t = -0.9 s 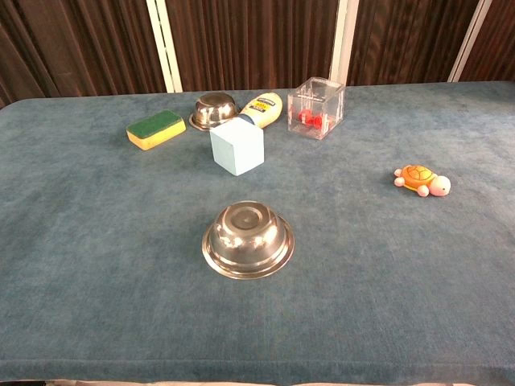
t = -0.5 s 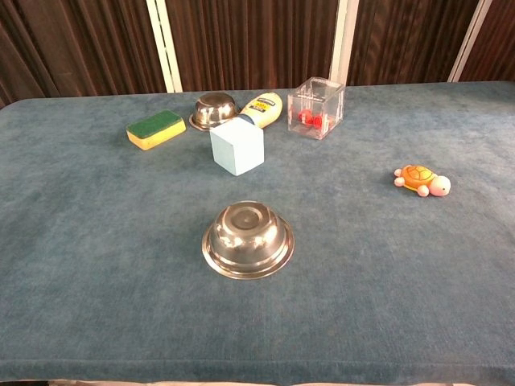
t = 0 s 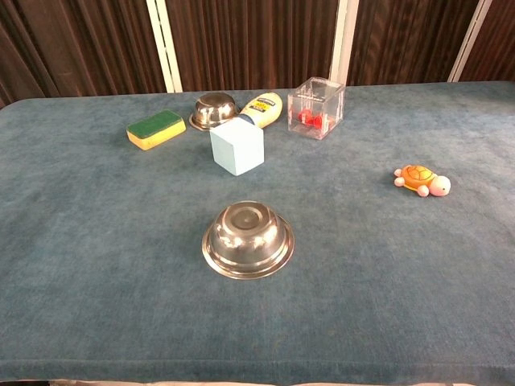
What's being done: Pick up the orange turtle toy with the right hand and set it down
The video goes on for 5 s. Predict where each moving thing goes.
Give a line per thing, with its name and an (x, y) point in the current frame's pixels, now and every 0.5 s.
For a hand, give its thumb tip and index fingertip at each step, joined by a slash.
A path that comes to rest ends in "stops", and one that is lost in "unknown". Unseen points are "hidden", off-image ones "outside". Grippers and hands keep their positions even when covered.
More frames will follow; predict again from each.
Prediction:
orange turtle toy: (421, 180) (421, 180) (420, 181) (414, 182) (413, 180) (417, 179) (421, 184) (418, 186) (418, 187) (436, 192) (441, 188)
right hand: outside (484, 181)/(469, 143) (437, 194)/(427, 162) (412, 194)/(410, 171) (407, 189)/(409, 170) (410, 187)/(414, 169) (424, 203)/(415, 171) (423, 204)/(409, 166) (418, 206)/(409, 174) (415, 204)/(437, 177) (422, 200)/(439, 176)

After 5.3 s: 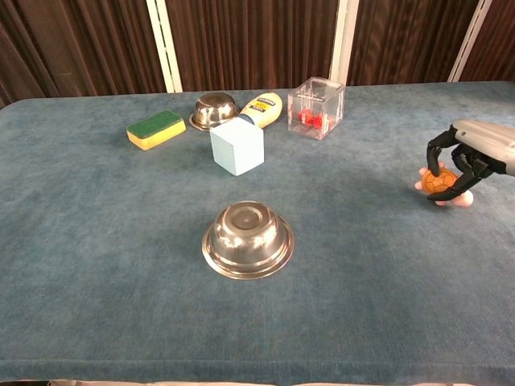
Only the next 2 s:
orange turtle toy: (442, 185) (419, 181) stops
right hand: (428, 197)/(436, 175) (457, 195)/(429, 115) outside outside outside

